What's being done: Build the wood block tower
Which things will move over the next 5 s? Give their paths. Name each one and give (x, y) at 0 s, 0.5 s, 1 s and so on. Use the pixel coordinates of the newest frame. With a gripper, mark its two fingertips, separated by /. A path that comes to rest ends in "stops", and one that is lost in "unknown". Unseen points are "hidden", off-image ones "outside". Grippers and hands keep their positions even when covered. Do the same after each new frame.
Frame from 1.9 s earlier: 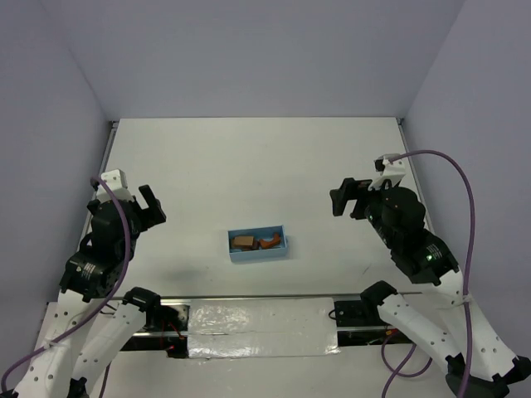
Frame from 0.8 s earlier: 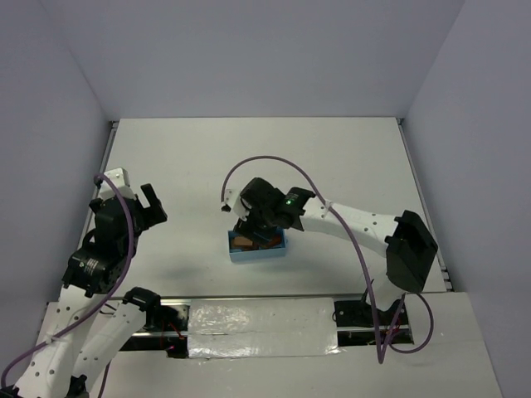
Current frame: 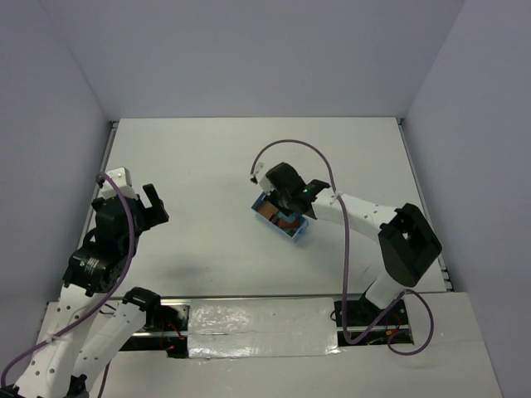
blue plastic box: (280, 217) (286, 193) (283, 196) (284, 200) (285, 202) (282, 204) (281, 211) (306, 199) (311, 192) (313, 186) (315, 184)
tan rectangular wood block: (268, 210) hidden hidden hidden hidden hidden (243, 218) (230, 225) stops
tan rectangular wood block: (265, 210) hidden hidden hidden hidden hidden hidden (243, 212) stops
dark red cube: (275, 220) hidden hidden hidden hidden hidden hidden (263, 218) stops
dark red cube: hidden hidden hidden hidden hidden hidden (259, 225) (248, 230) stops
orange arch block: (289, 223) hidden hidden (284, 213) (284, 213) (282, 215) (273, 223) stops
green cube: (290, 231) hidden hidden hidden hidden hidden hidden (269, 237) stops
robot's left gripper: (129, 209)/(161, 200) (129, 209)/(161, 201) (130, 209)/(162, 201) (131, 209)/(163, 201) (134, 208)/(166, 201) (135, 209)/(167, 201) (135, 209)/(167, 202) (135, 209)/(166, 201) (137, 208)/(168, 202) stops
robot's right gripper: (283, 204)/(283, 204) (290, 182)/(290, 182) (266, 203)/(276, 192) (270, 179)/(294, 167) (272, 195)/(293, 184) (272, 200)/(290, 191) (267, 208)/(284, 196) (294, 194)/(314, 186) (295, 178)/(307, 184) (296, 159)/(317, 159) (304, 183)/(305, 183)

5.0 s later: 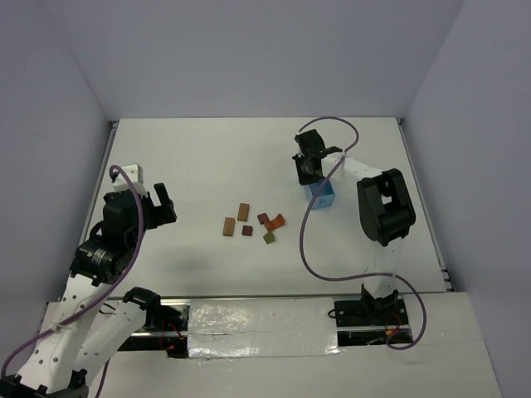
blue plastic box: (315, 184) (354, 151) (372, 149) stops
tan rectangular wood block: (243, 212) (243, 212) (243, 212) (243, 212) (243, 212) (243, 212) (244, 213) (251, 210) (290, 177) (296, 187) (298, 189)
robot's right gripper: (304, 183)/(305, 183) (345, 143)/(345, 143) (345, 146)/(368, 146) (283, 148)/(307, 144) (235, 217)/(254, 210) (234, 209)/(247, 205) (239, 211)/(251, 208) (245, 208)/(249, 206) (289, 174)/(292, 174) (297, 176)/(307, 177) (289, 178)/(297, 175)

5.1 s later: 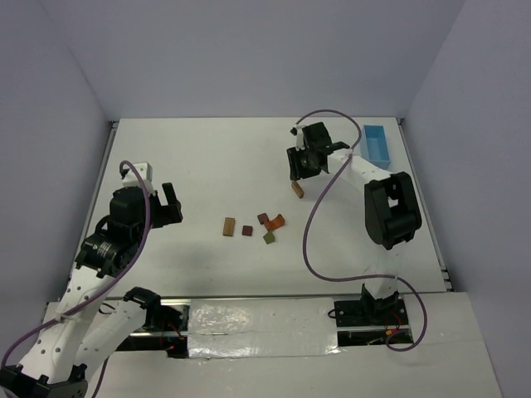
dark red cube: (263, 218) (263, 218) (263, 218) (263, 218) (263, 218) (263, 218) (263, 218) (272, 209) (302, 178) (303, 173) (303, 178)
robot's right gripper: (291, 178)/(300, 176) (295, 185)/(302, 183) (295, 183)/(298, 183) (296, 178)/(307, 178) (266, 183)/(283, 178) (254, 212)/(269, 206) (256, 219)/(265, 215) (259, 212)/(267, 209) (299, 174)/(307, 171) (298, 174)/(305, 171) (298, 179)/(306, 175)

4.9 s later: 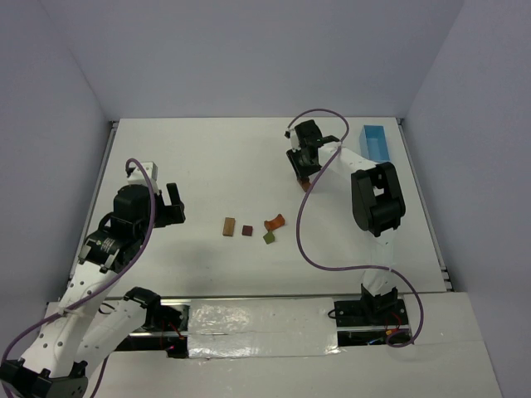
dark red cube: (247, 231) (247, 231) (247, 231) (247, 231) (247, 231) hidden hidden hidden hidden hidden (312, 183)
robot's left gripper: (152, 207)/(182, 204) (152, 207)/(183, 204) (152, 207)/(183, 204) (152, 207)/(183, 204) (149, 207)/(179, 204) (137, 209)/(169, 203) (140, 209)/(171, 204) stops
robot's right gripper: (299, 178)/(306, 175) (298, 181)/(306, 177) (297, 179)/(305, 175) (292, 182)/(310, 174) (258, 175)/(285, 167) (235, 230)/(260, 226) (238, 231)/(256, 230) (242, 229)/(255, 229) (241, 227)/(249, 227) (282, 177)/(290, 174) (306, 183)/(313, 179)

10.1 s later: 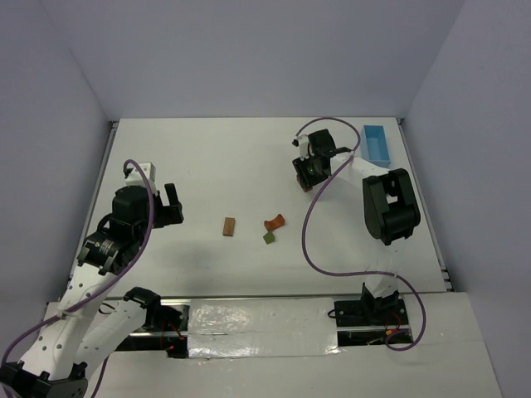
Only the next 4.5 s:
robot's right gripper: (302, 186)/(311, 182) (300, 189)/(314, 182) (296, 169)/(316, 161) (291, 176)/(305, 170) (293, 176)/(305, 170) (295, 178)/(305, 173) (297, 177)/(305, 174) (297, 177)/(305, 174) (297, 180)/(306, 176) (292, 182)/(312, 173)

